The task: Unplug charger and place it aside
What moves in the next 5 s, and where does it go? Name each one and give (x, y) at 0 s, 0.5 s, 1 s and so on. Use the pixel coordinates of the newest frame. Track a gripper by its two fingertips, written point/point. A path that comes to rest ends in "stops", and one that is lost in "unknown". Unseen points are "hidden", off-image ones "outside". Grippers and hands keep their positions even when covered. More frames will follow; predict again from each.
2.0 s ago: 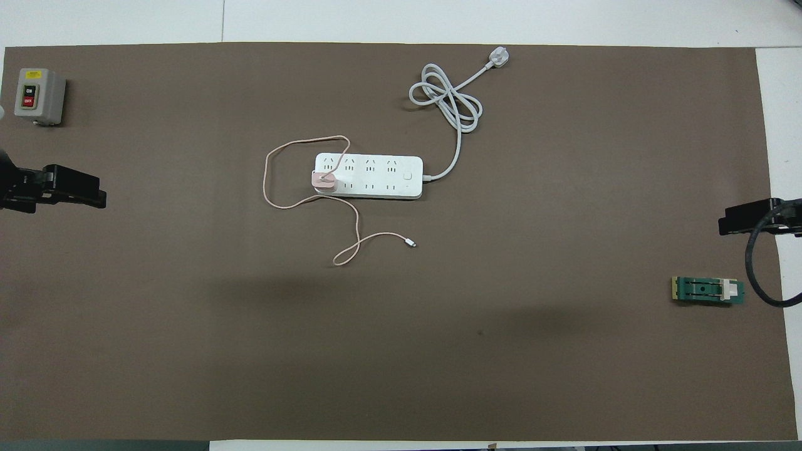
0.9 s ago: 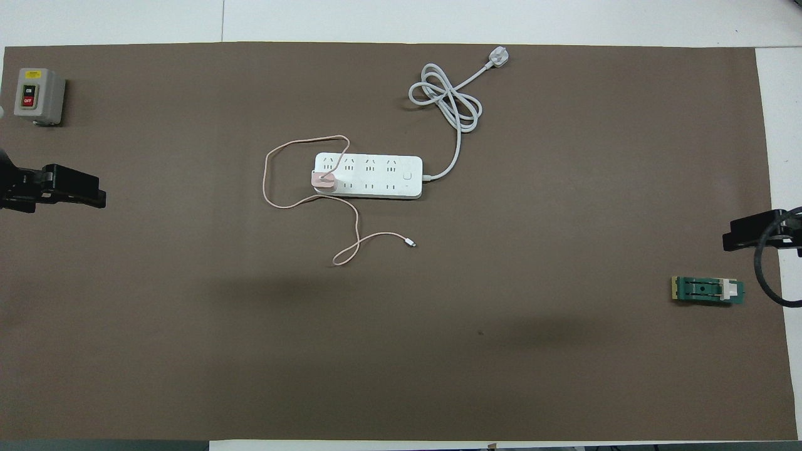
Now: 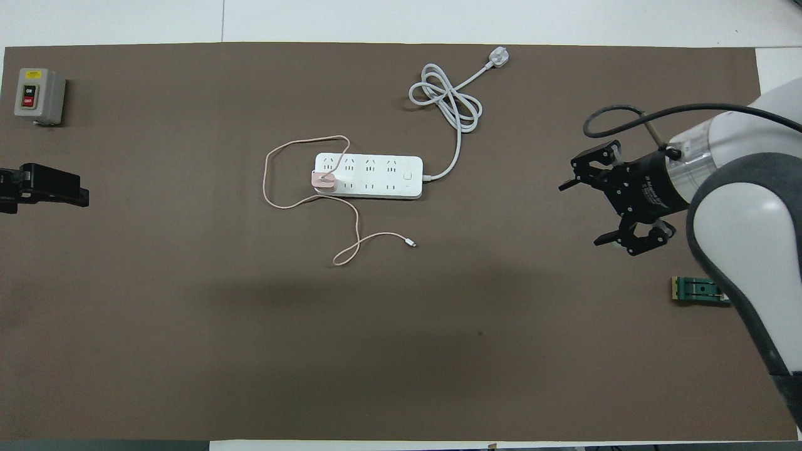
robot's left gripper: (80, 197)/(12, 205) (83, 193)/(15, 200) (119, 174)/(52, 189) (179, 159)/(137, 211) (231, 157)/(215, 213) (261, 145)/(258, 196) (300, 157)/(299, 203) (323, 155)/(320, 199) (330, 161)/(327, 204) (328, 169)/(324, 208) (328, 176)/(327, 191)
robot's right gripper: (599, 238)/(566, 189) (504, 216)/(491, 164) (444, 194)/(447, 146) (416, 190)/(420, 144) (416, 196)/(417, 151) (412, 194)/(412, 152) (404, 200)/(403, 157) (404, 200)/(402, 158) (402, 193)/(401, 151) (395, 195)/(393, 153) (397, 198)/(396, 157)

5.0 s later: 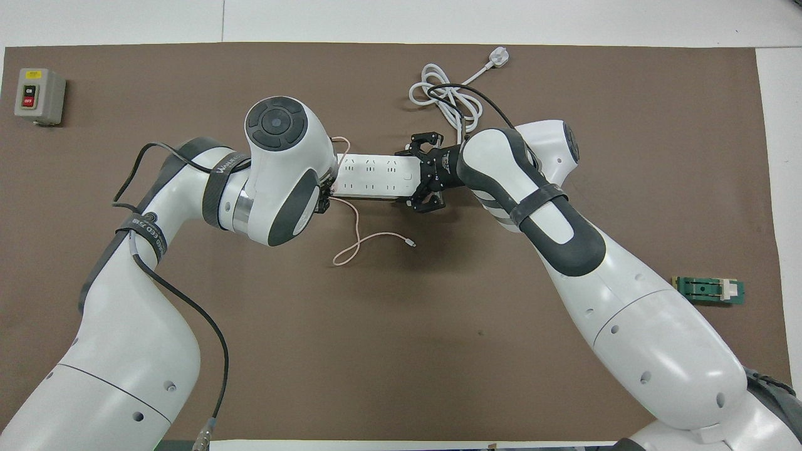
pink charger with cable: hidden hidden hidden hidden (311, 177) (271, 164) (200, 142) (154, 155) (163, 221) (169, 263) (161, 275)
robot's left gripper: (328, 176)/(327, 191) (328, 176)/(327, 191) (328, 176)/(326, 191) (328, 176)/(326, 191) (314, 171)/(311, 187) (275, 156)/(265, 171) (204, 136)/(188, 144) (163, 157)/(146, 158) (177, 231)/(163, 230) (176, 270)/(162, 268) (169, 277)/(155, 276)
robot's right gripper: (398, 198)/(396, 157) (399, 197)/(398, 158) (399, 197)/(398, 158) (399, 197)/(398, 158) (399, 197)/(398, 158) (399, 198)/(398, 157) (397, 195)/(396, 154) (399, 184)/(400, 139) (439, 182)/(436, 133) (512, 190)/(494, 138) (594, 194)/(555, 157)

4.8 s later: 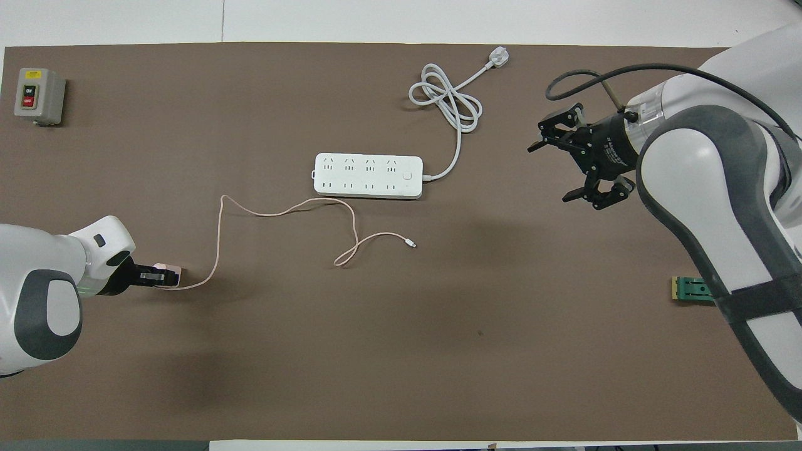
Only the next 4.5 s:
pink charger with cable: (167, 274) (152, 277) stops
robot's left gripper: (173, 277)/(159, 276) (153, 279)/(122, 280) (124, 259)/(81, 259) (72, 224)/(22, 225) (37, 207)/outside (44, 188)/outside (73, 191)/(8, 190) (96, 194)/(32, 190) (100, 196)/(36, 193) (101, 200)/(37, 199)
robot's right gripper: (563, 194)/(532, 150) (651, 181)/(600, 162) (729, 163)/(666, 167) (786, 194)/(716, 202) (790, 207)/(719, 214) stops

